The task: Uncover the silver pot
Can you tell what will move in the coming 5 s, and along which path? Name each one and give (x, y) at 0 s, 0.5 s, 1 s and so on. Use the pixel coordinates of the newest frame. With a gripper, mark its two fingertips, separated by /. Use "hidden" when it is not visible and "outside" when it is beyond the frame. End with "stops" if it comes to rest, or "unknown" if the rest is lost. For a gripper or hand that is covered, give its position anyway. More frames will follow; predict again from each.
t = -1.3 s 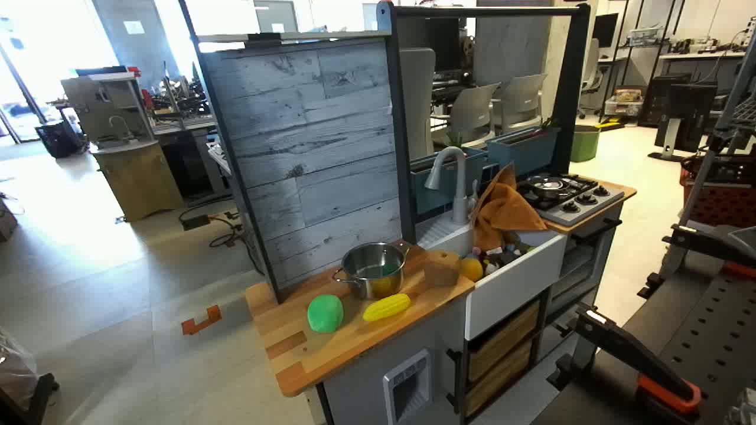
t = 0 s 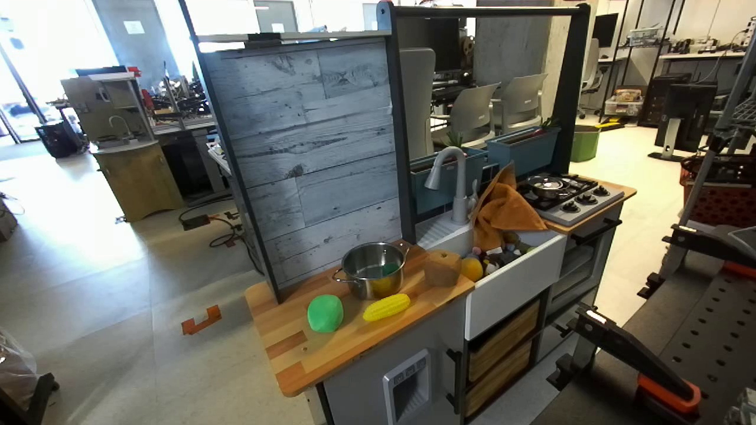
gripper: outside/(577, 2) (585, 31)/(541, 36) (546, 93)/(503, 97) (539, 133)/(499, 132) (548, 158)/(511, 153) (556, 170)/(524, 162) (566, 178)/(537, 169) (575, 184)/(551, 174) (575, 185)/(552, 175) (554, 184)/(535, 171) (556, 191)/(544, 180)

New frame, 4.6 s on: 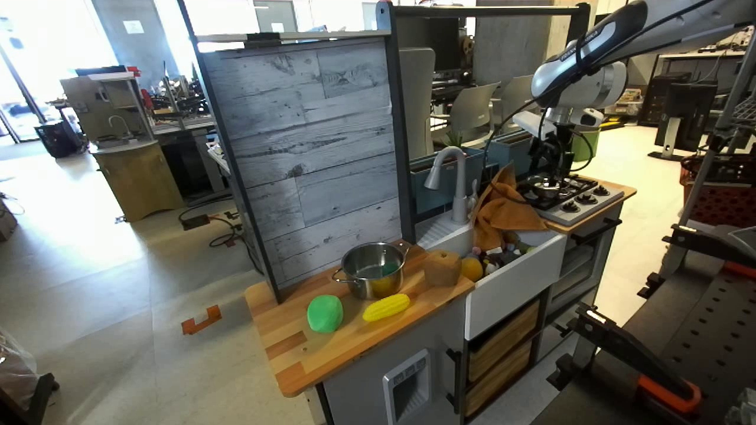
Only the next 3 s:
small silver pot lid: (547, 184) (547, 184) (547, 184) (540, 189) (530, 199) (528, 206) (530, 210)
gripper: (552, 186)/(534, 172) (557, 190)/(547, 181) (560, 187)/(552, 178) (552, 188)/(540, 180) (540, 207)/(522, 202) (545, 216)/(526, 211) (552, 218)/(525, 212)

